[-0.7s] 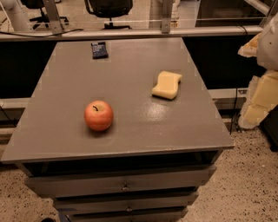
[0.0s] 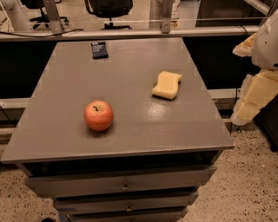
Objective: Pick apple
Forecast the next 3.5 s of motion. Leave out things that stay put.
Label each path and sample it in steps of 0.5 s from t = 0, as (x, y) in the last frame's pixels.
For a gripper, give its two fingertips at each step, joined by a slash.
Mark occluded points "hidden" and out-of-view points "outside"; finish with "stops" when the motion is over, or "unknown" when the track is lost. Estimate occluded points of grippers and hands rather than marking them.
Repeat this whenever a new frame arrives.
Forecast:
robot gripper with yellow fingers: (234, 121)/(233, 52) (195, 121)/(200, 55) (156, 120)/(167, 57) (115, 129)/(127, 69) (98, 137)/(109, 79) (89, 140)/(99, 90) (87, 135)/(95, 98) (87, 131)/(93, 102)

